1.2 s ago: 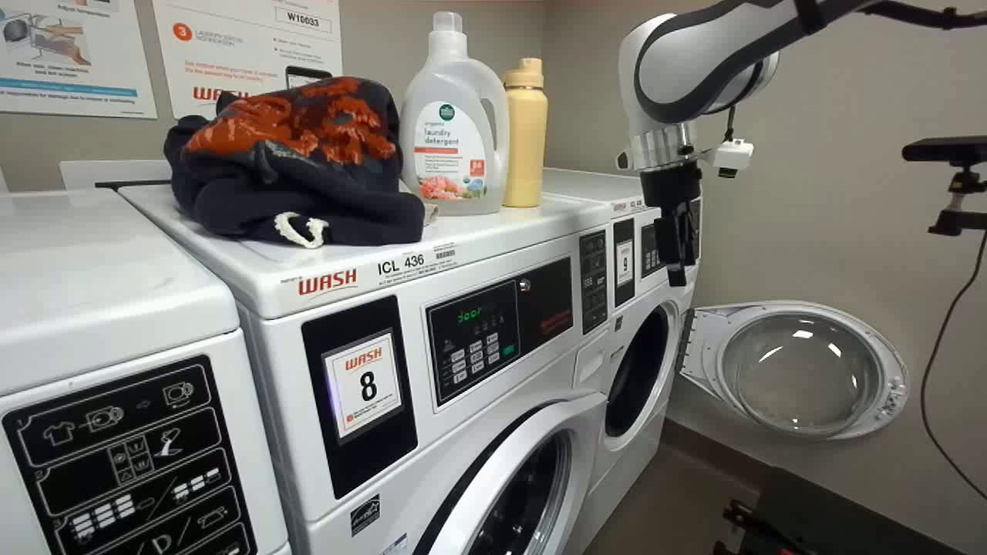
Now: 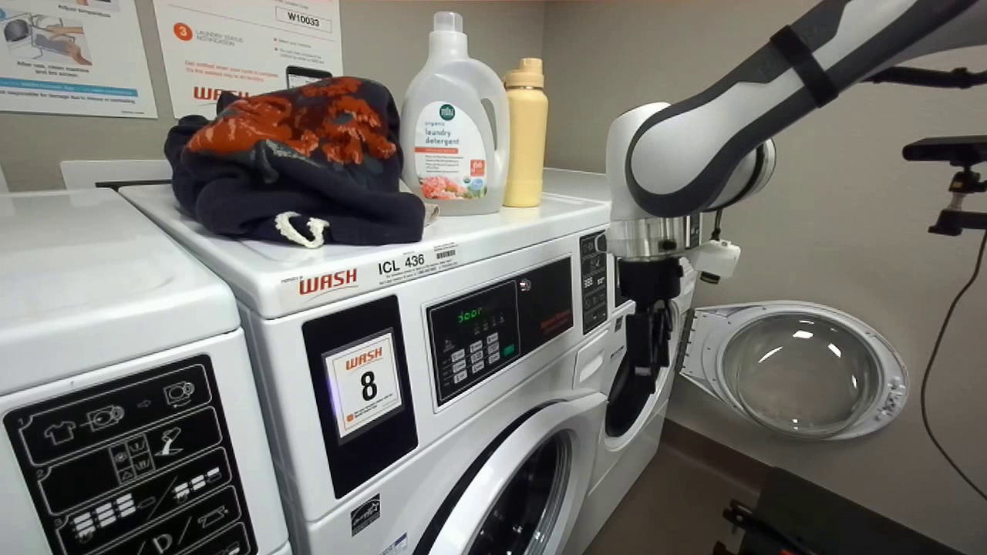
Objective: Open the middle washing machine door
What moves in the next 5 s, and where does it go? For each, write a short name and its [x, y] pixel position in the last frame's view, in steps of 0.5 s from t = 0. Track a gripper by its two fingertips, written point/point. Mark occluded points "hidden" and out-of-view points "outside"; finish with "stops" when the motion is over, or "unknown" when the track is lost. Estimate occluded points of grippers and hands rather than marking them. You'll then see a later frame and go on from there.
round white washing machine door: [520, 506] [520, 506] [520, 506] [520, 506] [520, 506] [520, 506] [520, 506] [520, 506] [531, 512] [551, 520] [563, 523]
gripper: [658, 365]/[646, 389] [621, 409]/[588, 433] [586, 442]/[540, 458] [571, 468]/[519, 474] [553, 477]/[497, 476] [543, 480]/[488, 477] [537, 485]/[483, 482] [535, 485]/[481, 482] [548, 500]/[493, 502] [591, 518]/[535, 528] [616, 521]/[561, 541]

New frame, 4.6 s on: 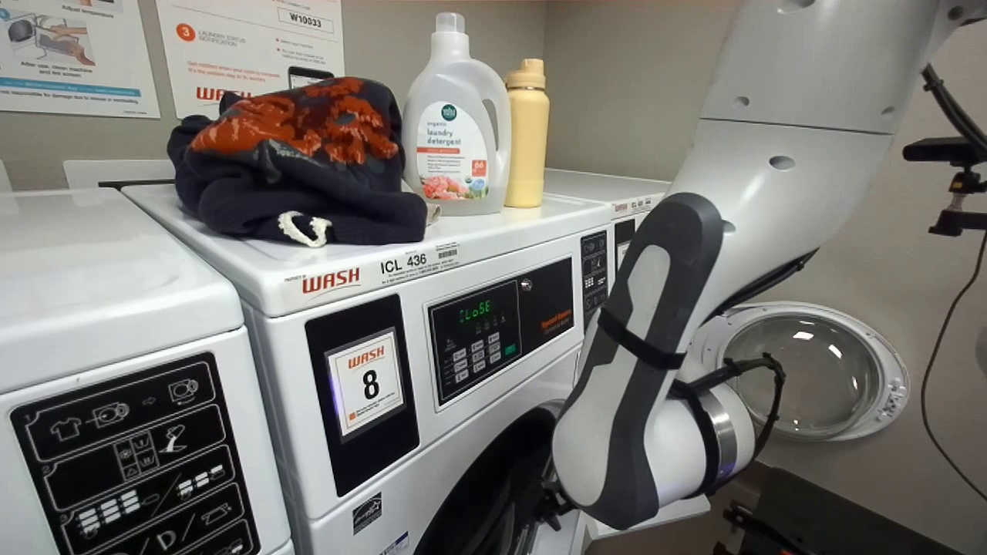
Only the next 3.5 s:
round white washing machine door: [555, 521] [565, 524] [576, 526] [588, 528] [597, 529] stops
gripper: [601, 520]/[546, 534] [620, 521]/[566, 542] [649, 506]/[595, 530] [682, 479]/[631, 502] [707, 473]/[655, 499] [710, 462]/[658, 489] [688, 420]/[638, 447] [648, 412]/[598, 435]

